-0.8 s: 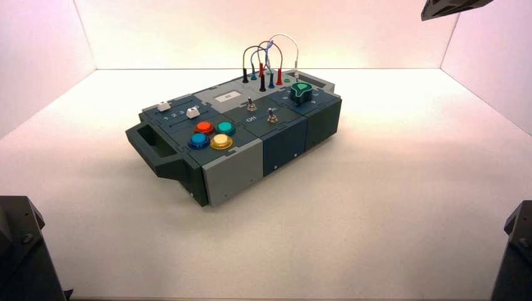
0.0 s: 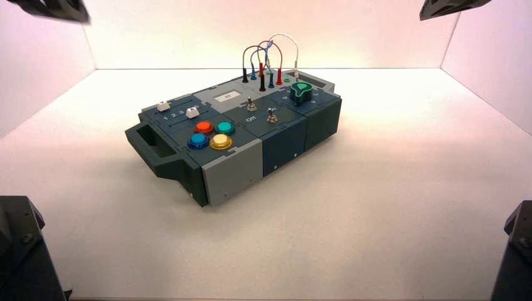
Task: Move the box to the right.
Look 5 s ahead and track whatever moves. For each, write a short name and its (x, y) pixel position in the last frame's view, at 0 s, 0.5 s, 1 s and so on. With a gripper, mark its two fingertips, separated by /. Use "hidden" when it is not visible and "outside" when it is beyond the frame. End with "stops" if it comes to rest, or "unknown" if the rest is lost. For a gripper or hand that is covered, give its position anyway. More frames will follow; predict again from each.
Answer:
dark control box with buttons and wires: (239, 131) (239, 131) (239, 131) (239, 131) (239, 131) (239, 131) (245, 129) (264, 125) (287, 121) (309, 118) (328, 116)
robot's left gripper: (71, 13)/(71, 13) (120, 85)/(120, 85) (121, 101)/(121, 101) (121, 113)/(121, 113) (128, 115)/(128, 115) (135, 123)/(135, 123) (140, 123)/(140, 123) (166, 116)/(166, 116) (196, 111)/(196, 111) (220, 102)/(220, 102) (242, 114)/(242, 114)
robot's right gripper: (437, 7)/(437, 7) (436, 7)/(436, 7) outside outside outside outside outside outside stops

